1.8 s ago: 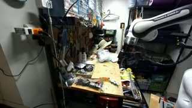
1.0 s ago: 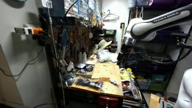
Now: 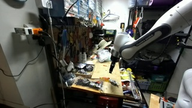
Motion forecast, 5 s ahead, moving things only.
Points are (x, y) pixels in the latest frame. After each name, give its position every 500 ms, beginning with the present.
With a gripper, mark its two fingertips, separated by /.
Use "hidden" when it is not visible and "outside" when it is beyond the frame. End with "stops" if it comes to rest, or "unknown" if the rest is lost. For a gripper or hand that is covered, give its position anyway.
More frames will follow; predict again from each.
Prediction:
screwdriver with yellow and red handle: (102, 79) (102, 79) (102, 79) (102, 79) (102, 79) (102, 79) (103, 79) (105, 77) (107, 76) (116, 76) (125, 76)
gripper: (112, 67)/(110, 73) (110, 72)/(108, 78) (107, 74)/(106, 80) (106, 74)/(105, 80) (106, 74)/(106, 81) (105, 75)/(105, 80) (104, 78)/(104, 81) (105, 77)/(105, 80) (108, 75)/(109, 77) (116, 77)/(116, 79) (126, 77)/(127, 78)

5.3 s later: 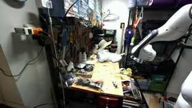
screwdriver with yellow and red handle: (131, 76) (137, 77) (137, 80) (135, 84) (133, 86) (129, 87) (126, 88) (124, 90) stops
gripper: (131, 76)/(132, 78) (140, 78)/(140, 79) (144, 80)/(145, 82) (140, 82)/(141, 84) (137, 86)/(138, 87) (133, 87)/(134, 89) (129, 88)/(130, 90) (125, 88)/(126, 90) (123, 88)/(123, 90) (122, 86)/(124, 91) (126, 84)/(128, 89)

